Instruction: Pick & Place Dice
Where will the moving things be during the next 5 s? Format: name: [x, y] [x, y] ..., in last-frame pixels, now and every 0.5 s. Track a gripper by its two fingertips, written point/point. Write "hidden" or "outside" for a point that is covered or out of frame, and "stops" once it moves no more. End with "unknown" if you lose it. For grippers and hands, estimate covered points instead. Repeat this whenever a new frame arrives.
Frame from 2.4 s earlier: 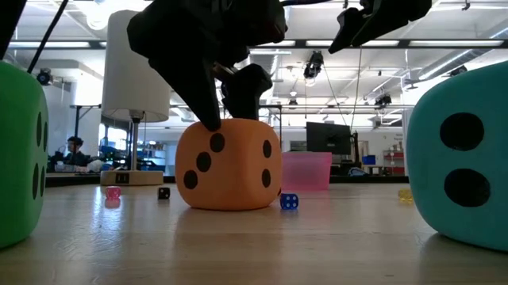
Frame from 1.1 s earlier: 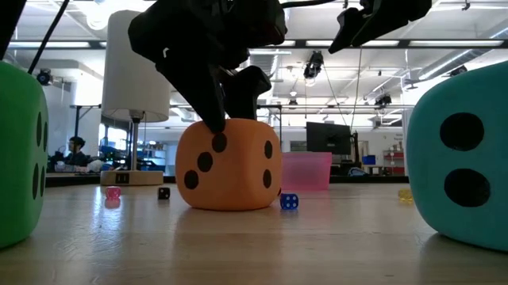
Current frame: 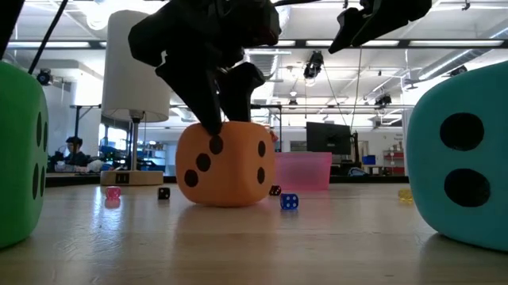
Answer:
large orange die: [225, 164] [237, 125] [243, 105] [242, 108] [240, 111] [240, 113] [242, 113] [243, 113] [251, 113] [261, 117] [261, 129]
robot's left gripper: [246, 135]/[220, 131] [250, 97]/[237, 97] [247, 82]/[245, 91] [243, 92]/[243, 102] [243, 93]/[243, 102] [243, 93]/[243, 102] [246, 92]/[246, 101] [246, 92]/[246, 101] [254, 95]/[254, 102] [257, 101]/[258, 106] [257, 117]/[259, 123]
robot's right gripper: [353, 45]/[331, 52] [353, 45]/[331, 52] [353, 44]/[331, 52] [353, 45]/[331, 52] [353, 44]/[331, 51] [342, 46]/[326, 49] stops

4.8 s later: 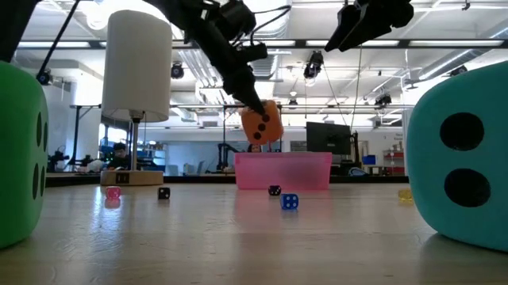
large orange die: [262, 123] [259, 139] [263, 163] [264, 169] stops
robot's left gripper: [260, 109]/[262, 115] [257, 126]/[260, 133] [257, 130]/[259, 138] [258, 126]/[261, 134] [249, 106]/[247, 109] [221, 100]/[214, 99] [191, 87]/[173, 79] [184, 87]/[161, 81] [183, 88]/[160, 82] [187, 82]/[166, 74] [190, 76]/[170, 66]
robot's right gripper: [340, 49]/[326, 50] [340, 49]/[326, 50] [340, 49]/[326, 50] [340, 49]/[326, 50] [340, 49]/[326, 50] [340, 49]/[326, 50] [340, 49]/[326, 50] [340, 49]/[326, 50] [340, 49]/[326, 50] [352, 43]/[337, 57] [408, 11]/[375, 42]

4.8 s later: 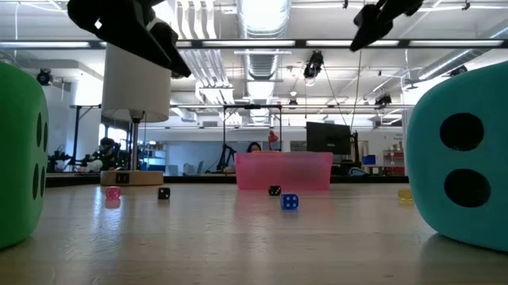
robot's right gripper: [381, 22]/[354, 48] outside/[410, 39] [444, 38]/[441, 74] outside/[442, 44] [457, 7]/[481, 60] [470, 21]/outside [468, 33]/outside [472, 42]/outside [477, 33]/outside [493, 53]/outside [506, 64]/outside

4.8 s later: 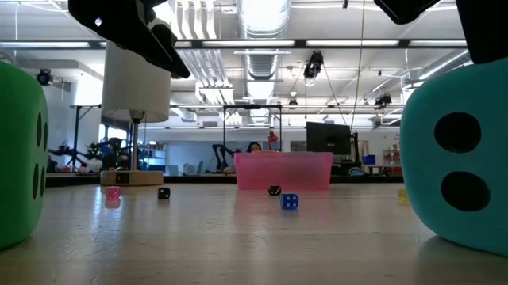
robot's right gripper: [504, 63]/outside [495, 19]/outside [492, 40]/outside [478, 45]/[497, 110] [495, 60]/[506, 119] [506, 64]/outside [505, 21]/[505, 91] outside/[484, 50] outside/[474, 68] outside/[494, 88] outside/[501, 92]

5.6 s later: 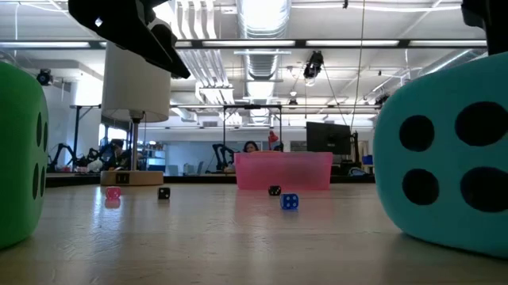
robot's right gripper: [503, 31]/[504, 89] [442, 56]/[481, 99] [442, 57]/[482, 100] [451, 72]/[494, 111] [440, 37]/[482, 91] [438, 50]/[478, 99] [440, 47]/[479, 95] [438, 50]/[479, 97] [445, 64]/[486, 106] [456, 76]/[499, 114] [463, 68]/[503, 106]

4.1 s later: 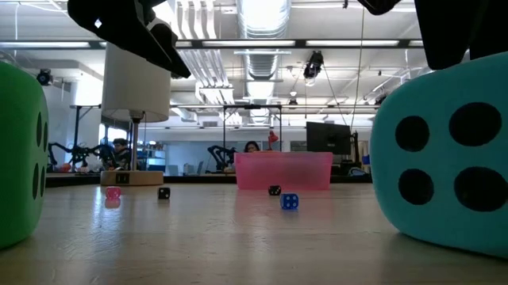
large teal die: [477, 155] [479, 155] [481, 156] [483, 156] [483, 156] [483, 157] [487, 157] [492, 158] stops
robot's right gripper: [447, 69]/[489, 109] [458, 75]/[500, 113] [460, 62]/[500, 102] [456, 59]/[499, 103] [451, 73]/[499, 111] [453, 86]/[502, 119] [462, 81]/[506, 113] [455, 65]/[505, 97] [460, 68]/outside [460, 74]/outside [460, 86]/outside

